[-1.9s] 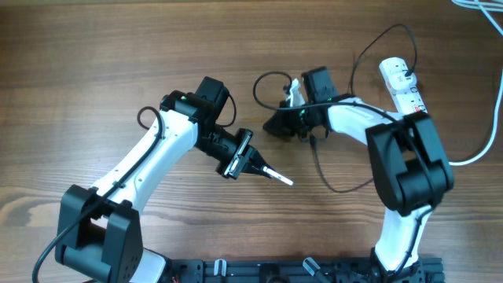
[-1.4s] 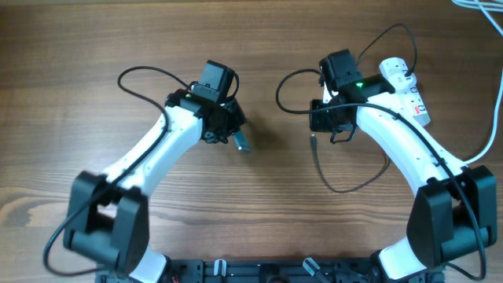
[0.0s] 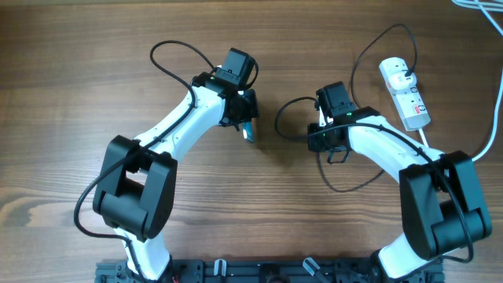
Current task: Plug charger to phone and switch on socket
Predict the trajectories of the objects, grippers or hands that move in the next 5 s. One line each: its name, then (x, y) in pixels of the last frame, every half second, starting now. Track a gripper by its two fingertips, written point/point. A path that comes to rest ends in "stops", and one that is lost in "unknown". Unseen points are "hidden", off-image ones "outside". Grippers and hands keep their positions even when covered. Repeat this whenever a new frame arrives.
blue-screen Galaxy phone: (248, 122) (245, 125) (243, 128) (246, 129) (249, 128) (249, 128) (249, 128) (249, 128) (252, 129) (253, 130) (243, 136)
robot's left gripper: (246, 114)/(247, 114) (242, 124)/(243, 124) (239, 125)/(243, 124) (236, 126)/(246, 125) (232, 129)/(249, 126) (231, 128)/(265, 121) (168, 109)/(194, 84) (149, 122)/(176, 98) stops
robot's right gripper: (315, 142)/(322, 142) (316, 140)/(320, 140) (316, 140)/(320, 140) (315, 140)/(320, 139) (315, 140)/(320, 139) (301, 140)/(333, 138) (257, 115)/(288, 109) (231, 137)/(264, 126) (242, 138)/(267, 130) (243, 139)/(271, 126) (229, 151)/(253, 137)

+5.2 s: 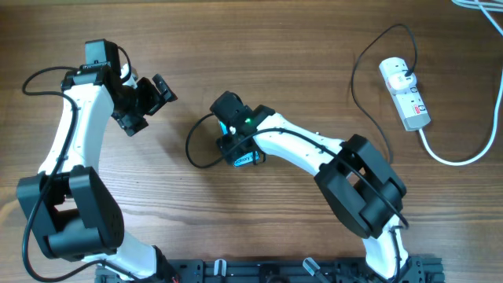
blue-screen Galaxy phone: (238, 140) (247, 136) (248, 137) (235, 135) (234, 135) (232, 135) (230, 136) (228, 138) (226, 140) (219, 141) (218, 141)
robot's left gripper: (149, 122)/(176, 98) (149, 122)/(176, 98) (149, 122)/(176, 98) (149, 122)/(176, 98) (158, 122)/(187, 101) (223, 129)/(258, 127) (212, 137)/(247, 135) (205, 136)/(240, 130) (209, 139)/(240, 136) (205, 138)/(233, 139) (206, 139)/(232, 138)
robot's right gripper: (227, 151)/(253, 136) (244, 148)/(273, 131) (240, 154)/(265, 131) (219, 149)/(248, 131) (239, 119)/(270, 119) (290, 110)/(320, 118) (290, 112)/(321, 119) (290, 113)/(321, 120) (287, 118)/(317, 126) (280, 122)/(310, 128) (269, 123)/(295, 131)

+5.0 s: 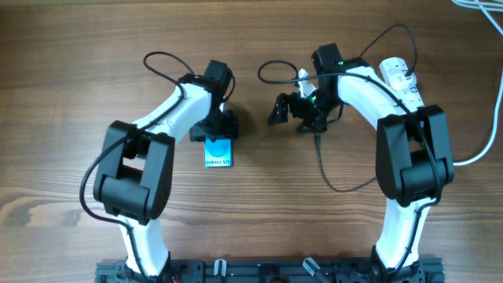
blue-screen Galaxy phone: (218, 141) (217, 141) (217, 142) (217, 143) (217, 145) (214, 143) (211, 136) (208, 125) (205, 114) (205, 104) (206, 98)
robot's left gripper: (206, 139)/(232, 138) (202, 139)/(233, 131) (205, 136)/(231, 133) (206, 138)/(229, 134) (206, 140)/(228, 133) (203, 140)/(233, 132) (202, 141)/(234, 132) (201, 131)/(230, 121) (206, 93)/(210, 84) (207, 93)/(209, 84) (212, 95)/(214, 88)
robot's right gripper: (269, 123)/(295, 131) (250, 140)/(272, 146) (261, 131)/(281, 138) (243, 147)/(260, 150) (210, 158)/(226, 159) (214, 153)/(223, 154) (219, 152)/(220, 152) (217, 144)/(218, 144) (214, 128)/(214, 128) (217, 120)/(217, 120) (218, 113)/(218, 113)

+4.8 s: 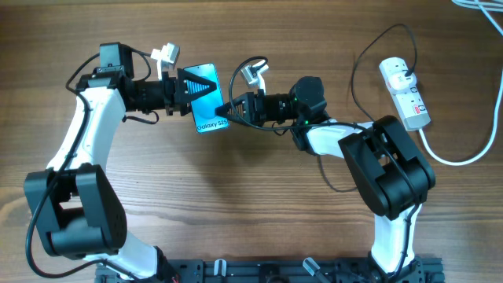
blue-screen Galaxy phone: (206, 98) (206, 98) (204, 100) (198, 119) (197, 128) (198, 128) (198, 128) (198, 128) (198, 128) (198, 128) (204, 110)
robot's left gripper: (213, 96)/(215, 87) (210, 95)/(212, 90) (210, 93)/(210, 93) (197, 121)/(197, 120) (196, 126)/(197, 125) (196, 124)/(197, 124) (197, 124)/(198, 123) (197, 124)/(198, 123) (197, 124)/(198, 123) (197, 124)/(198, 123) (200, 111)/(201, 110)
robot's right gripper: (218, 113)/(218, 113) (217, 113)/(217, 114) (217, 113)/(217, 113) (219, 121)/(225, 132) (226, 139)/(238, 145) (275, 130)/(302, 130) (312, 141)/(334, 139) (317, 140)/(324, 139) (316, 140)/(323, 140) (318, 143)/(321, 143) (312, 145)/(312, 145)

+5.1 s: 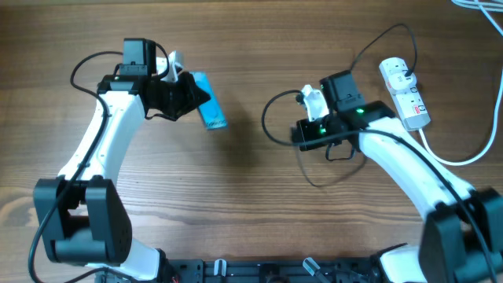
blue-screen Galaxy phone: (207, 101) (226, 78) (238, 68) (241, 64) (241, 62) (239, 59) stops
black charger cable plug: (294, 134) (257, 122) (250, 118) (249, 114) (249, 111) (248, 108) stops
robot's left gripper: (208, 98)/(209, 97) (235, 70)/(235, 70) (243, 61)/(243, 61) (247, 61)/(247, 61) (247, 59)/(247, 59) (244, 54)/(244, 54) stops
robot's right gripper: (291, 137)/(292, 137) (252, 130)/(252, 130) (251, 126)/(251, 126) (250, 122)/(250, 122) (249, 119)/(249, 119) stops

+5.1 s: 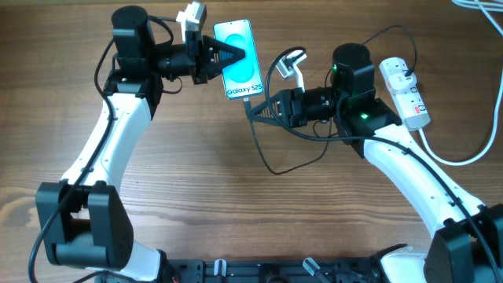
blue-screen Galaxy phone: (238, 59) (238, 58) (238, 58) (237, 57) (238, 57) (240, 58) (242, 59) (241, 58) (242, 57) (252, 61) (250, 61)
black charger cable plug: (248, 105) (247, 105) (248, 104) (249, 102) (249, 102) (250, 102) (249, 107) (248, 106) (248, 105) (259, 109) (255, 110)
robot's left gripper: (243, 55)/(243, 55) (242, 55)/(242, 54) (242, 55)/(242, 54) (242, 53)/(242, 53) (242, 53)/(242, 52) (245, 54)/(245, 54) (248, 56)/(248, 56) (248, 56)/(248, 56) (248, 54)/(248, 54) (258, 58)/(258, 58) (257, 60)/(257, 60)

